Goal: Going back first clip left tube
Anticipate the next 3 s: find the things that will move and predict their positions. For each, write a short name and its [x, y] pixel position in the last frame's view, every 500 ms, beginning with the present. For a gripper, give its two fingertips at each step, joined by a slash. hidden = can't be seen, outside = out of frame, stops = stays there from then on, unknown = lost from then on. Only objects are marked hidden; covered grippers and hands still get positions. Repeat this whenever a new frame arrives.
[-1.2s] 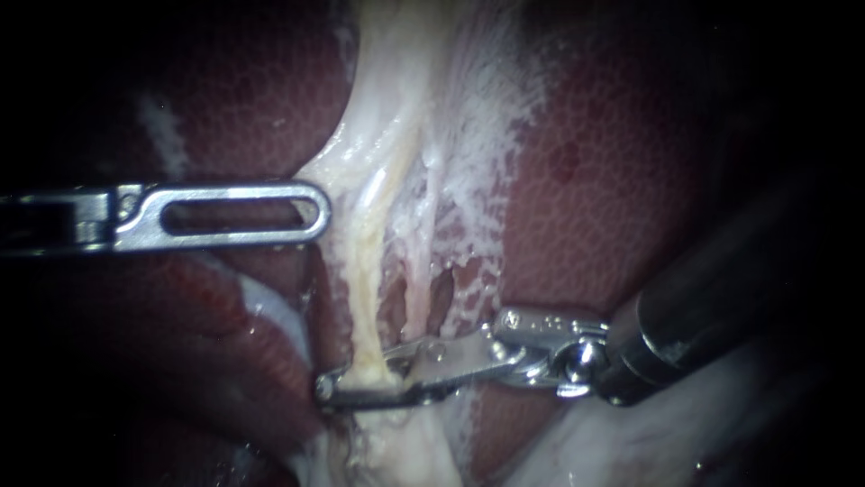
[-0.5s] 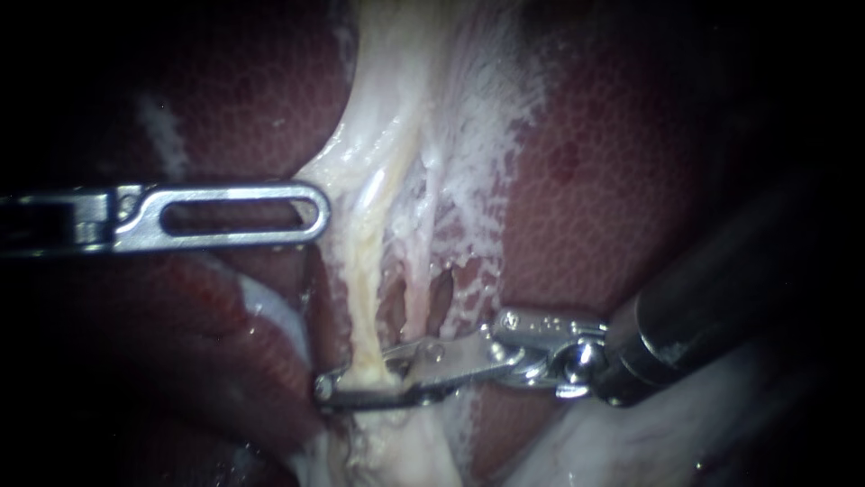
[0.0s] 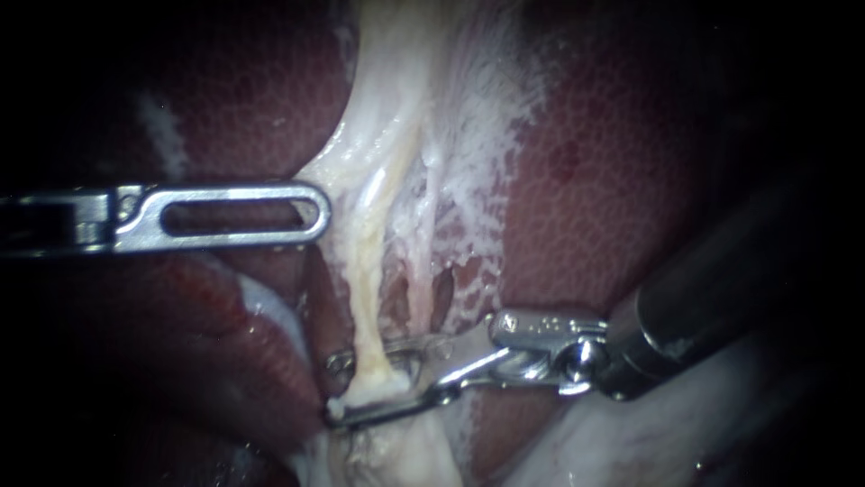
white surgical clip: [372, 387] [377, 373] [377, 375] [379, 375] [381, 376] [388, 376] [391, 376]
pale yellow duct with gallbladder neck: [372, 206] [374, 200] [376, 200] [378, 200] [379, 200] [391, 201] [399, 203]
left gripper: [330, 210]/[324, 215] [330, 210]/[324, 215] [330, 211]/[324, 216] [332, 212]/[326, 217] [333, 212]/[328, 218] [352, 226]/[346, 231] [369, 239]/[362, 242]
right gripper: [328, 361]/[330, 419] [351, 338]/[364, 418] [404, 317]/[418, 396] [469, 275]/[482, 364] [533, 233]/[547, 332] [546, 225]/[560, 326] [545, 225]/[560, 327]

